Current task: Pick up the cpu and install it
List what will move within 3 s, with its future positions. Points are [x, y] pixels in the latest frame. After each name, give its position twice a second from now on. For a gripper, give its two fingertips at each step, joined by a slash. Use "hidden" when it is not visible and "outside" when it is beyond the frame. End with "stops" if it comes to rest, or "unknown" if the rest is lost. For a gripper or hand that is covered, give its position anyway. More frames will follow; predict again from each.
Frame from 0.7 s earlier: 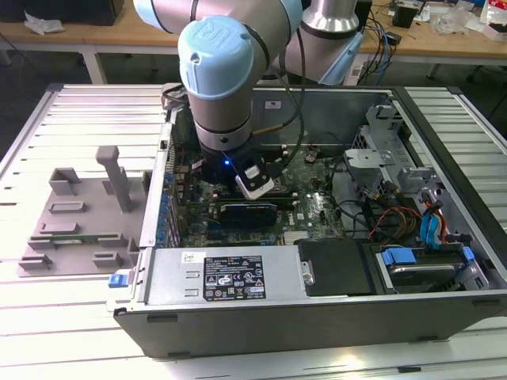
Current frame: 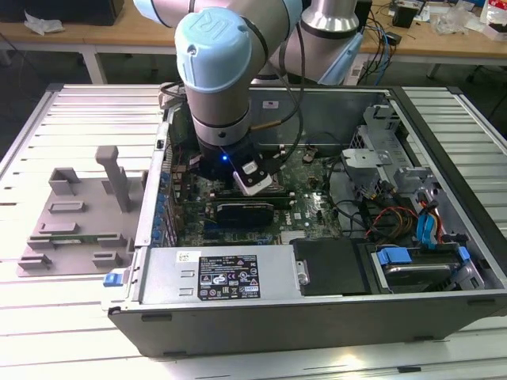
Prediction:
gripper: [230, 187]/[229, 187] [236, 185]/[236, 185] [245, 188]/[245, 188] [248, 185]/[248, 185] [252, 177]/[252, 177] [256, 172]/[256, 172] [256, 171]/[256, 171]

